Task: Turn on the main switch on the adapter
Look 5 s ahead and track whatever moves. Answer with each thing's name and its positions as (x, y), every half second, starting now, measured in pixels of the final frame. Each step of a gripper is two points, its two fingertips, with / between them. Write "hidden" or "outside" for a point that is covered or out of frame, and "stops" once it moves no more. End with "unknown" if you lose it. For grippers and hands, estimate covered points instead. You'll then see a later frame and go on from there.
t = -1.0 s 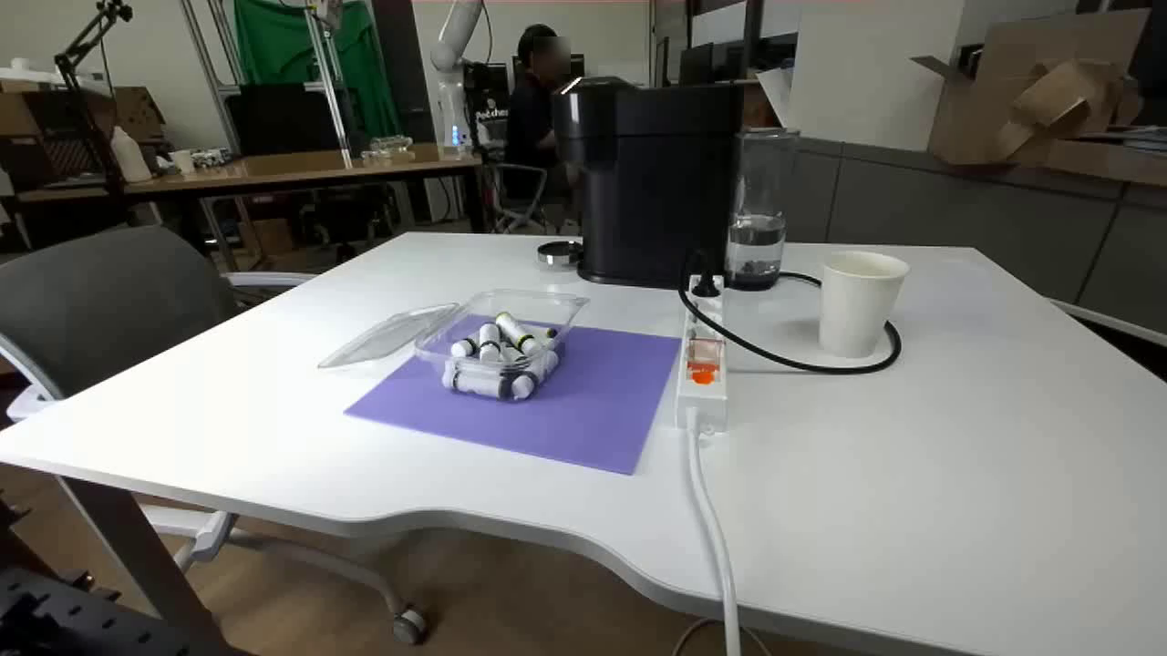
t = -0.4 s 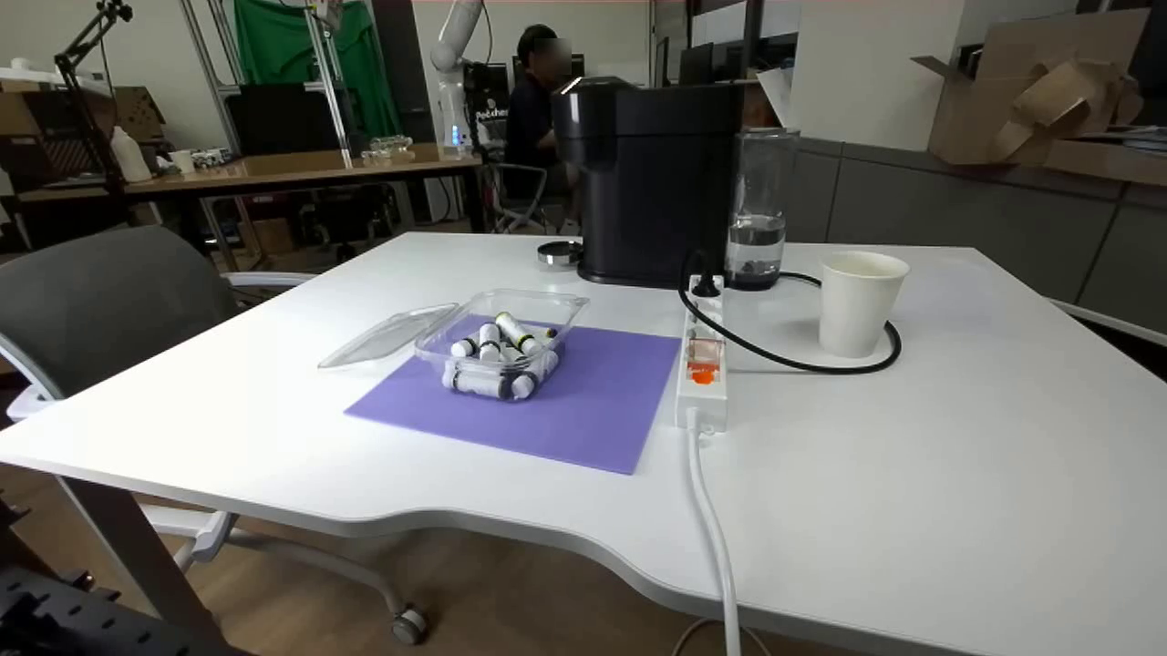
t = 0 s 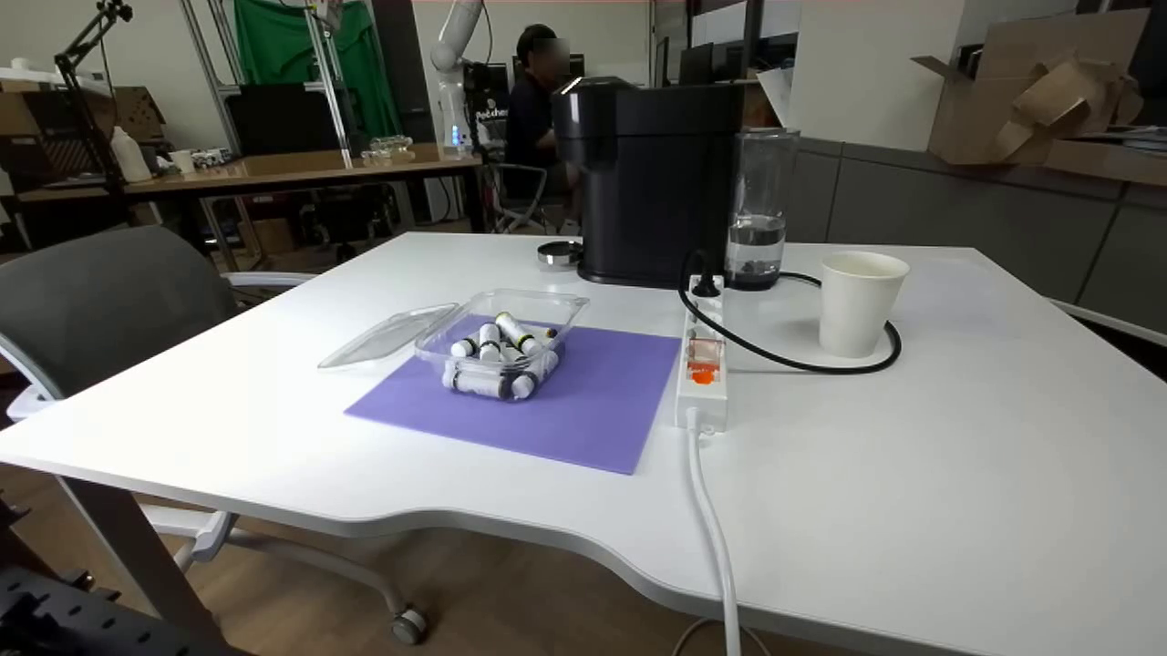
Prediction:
gripper: outside outside outside/(445, 45) (610, 34)/(490, 69) (684, 84)/(586, 109) (740, 179)/(707, 184) (733, 232)/(732, 232) (730, 288)/(729, 288) (721, 317)/(719, 317) (711, 321)/(711, 321) (710, 322)/(709, 323)

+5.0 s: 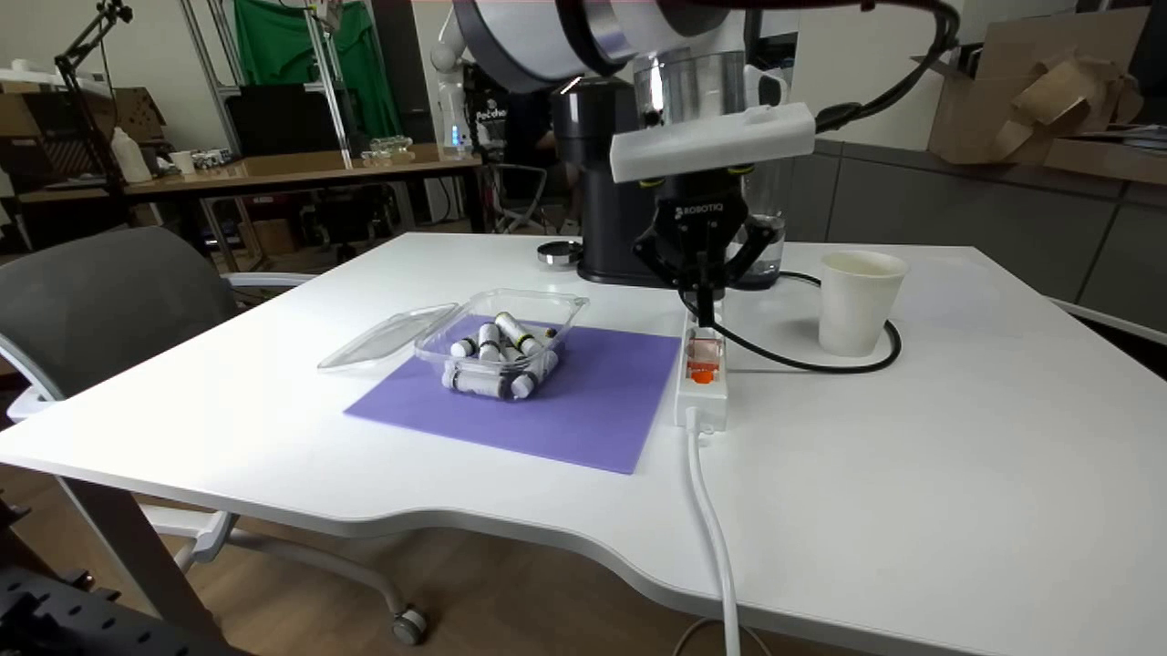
gripper: (710, 322)/(709, 323) (700, 339)/(700, 339) (702, 354)/(701, 354) (710, 361)/(709, 361) (706, 373)/(705, 373) (711, 365)/(710, 365) (712, 373)/(711, 373) (716, 376)/(715, 376) (717, 377)/(717, 377) (702, 361)/(702, 361) (691, 293)/(659, 297)

